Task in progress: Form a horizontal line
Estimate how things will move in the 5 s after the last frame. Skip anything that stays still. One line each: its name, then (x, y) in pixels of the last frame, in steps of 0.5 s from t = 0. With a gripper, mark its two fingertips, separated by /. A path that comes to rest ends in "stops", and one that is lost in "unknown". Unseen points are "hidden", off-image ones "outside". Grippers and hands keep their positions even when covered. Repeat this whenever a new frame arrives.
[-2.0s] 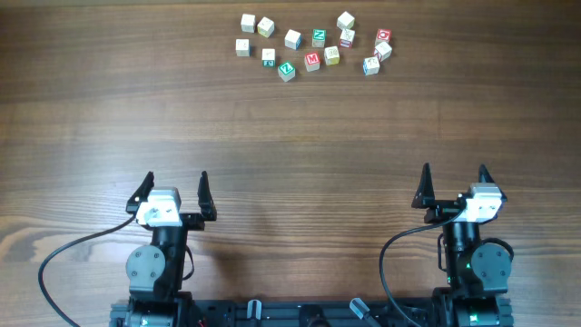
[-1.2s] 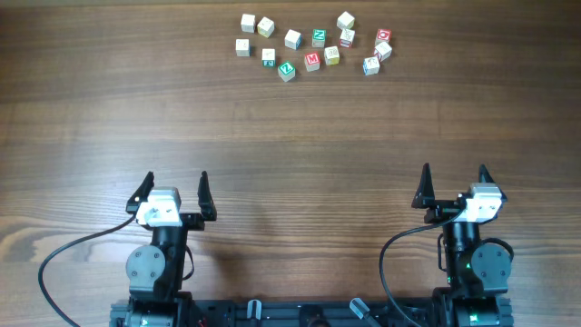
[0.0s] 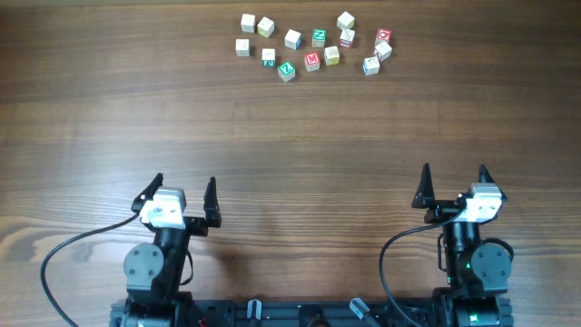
robot's left gripper: (163, 175)/(212, 179) (149, 158)/(205, 166) (142, 69)/(203, 79) outside/(259, 4) (250, 23)/(290, 32) (256, 48)/(292, 53) (259, 53)/(287, 55) (267, 51)/(274, 52) (254, 18)/(262, 18) (207, 87)/(218, 87) (193, 146)/(204, 145)

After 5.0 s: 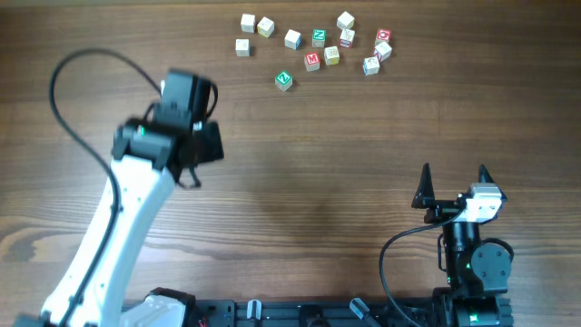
robot's left gripper: (193, 146)/(204, 145) (182, 190)/(191, 187) (189, 181)/(198, 179) (175, 189)/(184, 187) (189, 172)/(197, 173) (180, 170)/(189, 170) (184, 168)/(200, 168) (185, 166)/(200, 167) (183, 166)/(198, 168) (167, 143)/(210, 149) (159, 131)/(207, 138)

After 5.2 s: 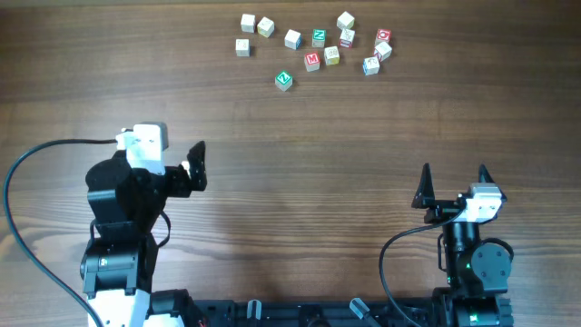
robot's left gripper: (150, 144)/(199, 145) (94, 171)/(127, 146) (116, 174)/(142, 155) (152, 152)/(177, 165) (161, 152)/(184, 178) (157, 151)/(184, 175) (145, 152)/(178, 167) stops
robot's right gripper: (427, 165)/(479, 165) (428, 163)/(476, 166) (436, 159)/(467, 170) (433, 159)/(459, 167) (419, 134)/(452, 144) (378, 61)/(417, 68) (322, 55)/(361, 50) (290, 57)/(319, 48) (295, 65)/(319, 58) (306, 61)/(315, 59) (293, 74)/(303, 74)

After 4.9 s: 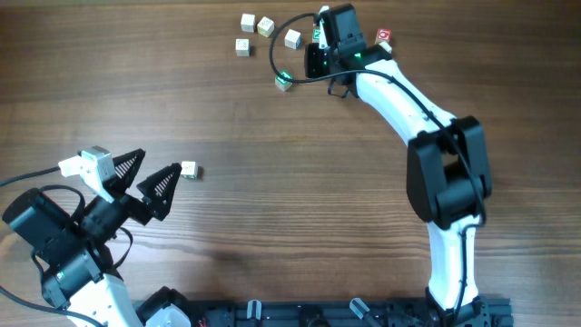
yellow and white letter block: hidden (331, 55) (331, 55) (331, 55) (331, 55) (331, 55) hidden hidden hidden (240, 163) (226, 174)
robot's right gripper: (308, 58)/(318, 58) (235, 150)/(246, 151) (215, 164)/(226, 164) (207, 160)/(226, 160) (261, 109)/(290, 111) (301, 37)/(338, 36) (310, 53)/(340, 53) (330, 64)/(340, 63) (279, 129)/(289, 129) (231, 167)/(242, 165) (225, 167)/(243, 162)

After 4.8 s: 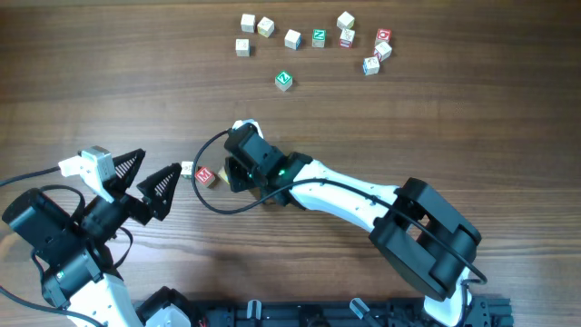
robot's left gripper: (144, 152)/(178, 166) (144, 152)/(178, 166) (143, 152)/(177, 165) (104, 165)/(139, 150) (114, 144)/(128, 123) (182, 121)/(201, 120) (125, 131)/(130, 127) (141, 158)/(141, 158) (142, 150)/(142, 150) (168, 153)/(168, 153) (169, 165)/(169, 165)
robot's right gripper: (227, 169)/(243, 164) (229, 167)/(247, 163) (250, 166)/(253, 166) (240, 175)/(241, 175) (240, 174)/(240, 174) (267, 164)/(268, 164) (267, 165)/(268, 165) (234, 186)/(234, 186) (221, 188)/(221, 188) stops

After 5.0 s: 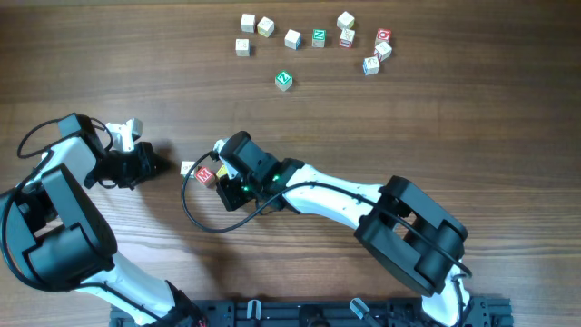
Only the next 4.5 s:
robot's right gripper: (219, 191)/(219, 191) (220, 185)/(220, 185) (239, 165)/(240, 165) (223, 183)/(223, 183) (228, 181)/(228, 181) (207, 170)/(207, 170) (215, 179)/(215, 180) (214, 175)/(214, 176) (211, 168)/(211, 168) (211, 170)/(211, 171)

